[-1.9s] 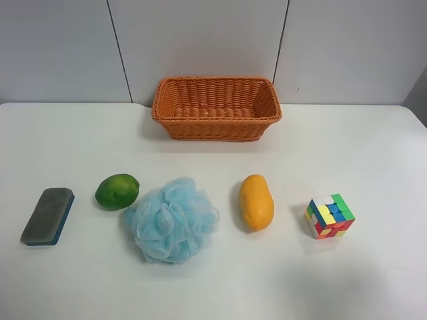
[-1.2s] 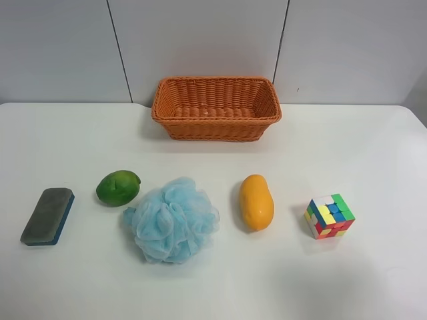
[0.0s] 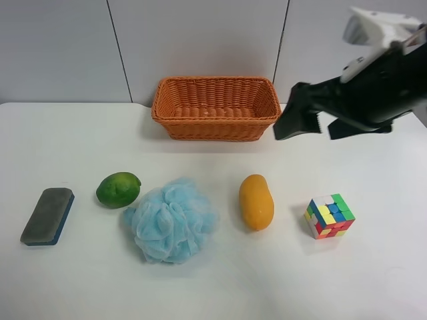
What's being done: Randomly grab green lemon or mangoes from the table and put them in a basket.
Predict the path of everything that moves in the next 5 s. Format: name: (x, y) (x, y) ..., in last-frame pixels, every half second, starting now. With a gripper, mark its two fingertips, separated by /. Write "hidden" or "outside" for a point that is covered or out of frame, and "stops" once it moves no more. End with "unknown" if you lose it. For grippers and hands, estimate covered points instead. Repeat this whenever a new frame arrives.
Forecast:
yellow mango: (257, 203) (257, 203) (257, 203) (257, 203) (258, 203) (263, 202) (262, 193) (248, 141) (233, 71) (241, 91) (247, 92)
black robot gripper: (276, 137)/(331, 137) (240, 200)/(293, 195) (242, 202)/(296, 199) (238, 211)/(288, 208) (236, 215)/(281, 212) (245, 215)/(279, 212) (243, 206)/(278, 203) (228, 155)/(265, 152) (220, 89)/(252, 85) (233, 108)/(258, 102) (240, 108)/(264, 103)

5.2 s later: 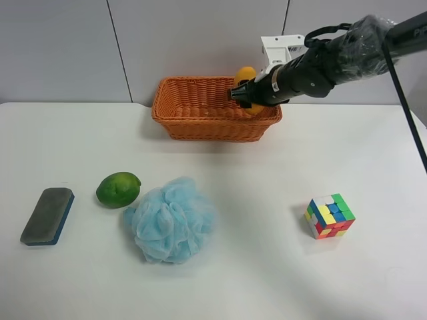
yellow mango: (250, 91) (250, 94) (245, 104) (242, 111) stops
black robot gripper: (242, 107)/(266, 101) (239, 106)/(271, 100) (238, 102)/(275, 96) (256, 85)/(293, 79) (326, 37)/(344, 33) (396, 122)/(426, 127) outside outside outside outside outside

